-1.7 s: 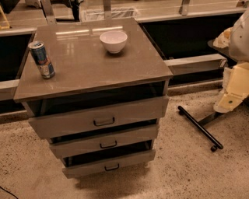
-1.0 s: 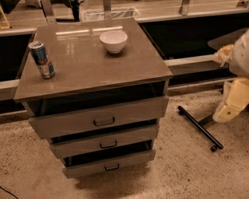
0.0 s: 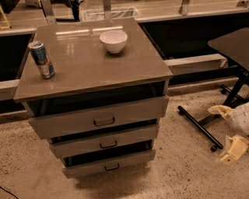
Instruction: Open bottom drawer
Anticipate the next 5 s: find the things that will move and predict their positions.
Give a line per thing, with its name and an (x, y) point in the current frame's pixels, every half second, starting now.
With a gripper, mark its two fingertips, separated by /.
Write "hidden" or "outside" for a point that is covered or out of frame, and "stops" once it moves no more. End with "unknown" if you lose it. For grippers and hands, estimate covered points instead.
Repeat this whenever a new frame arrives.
robot gripper with yellow fingers: (208, 110)/(220, 161) (178, 120)/(183, 166) (161, 125)/(163, 169) (150, 130)/(152, 173) (140, 140)/(142, 183) (132, 153)/(137, 196) (129, 154)/(134, 195) (125, 155)/(129, 194) (123, 153)/(126, 190) (123, 152)/(126, 187) (123, 153)/(126, 182)

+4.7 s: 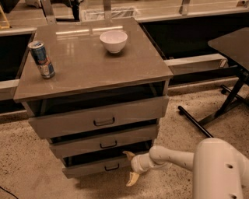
grey drawer with black handle: (109, 160) (109, 160) (109, 160) (109, 160) (109, 163) (110, 165) (110, 168) stops
robot gripper with yellow fingers: (123, 152)/(126, 185) (122, 153)/(125, 180) (122, 154)/(124, 175) (121, 154)/(123, 170) (120, 159)/(123, 169) (123, 163)/(126, 180) (130, 179)/(136, 197) (132, 184)/(141, 197) (132, 179)/(143, 197) (131, 169)/(143, 197) (129, 165)/(139, 197)

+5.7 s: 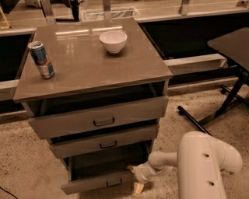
grey drawer with black handle: (111, 169) (111, 170) (113, 174) stops
robot gripper with yellow fingers: (127, 168)/(132, 195) (128, 172)/(131, 190) (129, 183)/(131, 190) (129, 182)/(131, 190) (130, 183)/(131, 190) (129, 179)/(134, 193) (128, 168)/(141, 197) (129, 166)/(139, 197) (131, 162)/(139, 192) (133, 161)/(138, 187) (135, 167)/(137, 179)

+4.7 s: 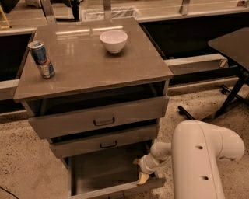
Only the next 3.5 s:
grey drawer with black handle: (113, 174) (113, 174) (113, 174) (113, 176) (114, 178) (115, 180) stops
robot gripper with yellow fingers: (133, 162)/(137, 184) (135, 169)/(137, 176) (135, 175)/(136, 178) (133, 182)/(134, 185) (132, 188)/(133, 191) (131, 194)/(133, 196) (133, 195)/(134, 197) (136, 192)/(138, 195)

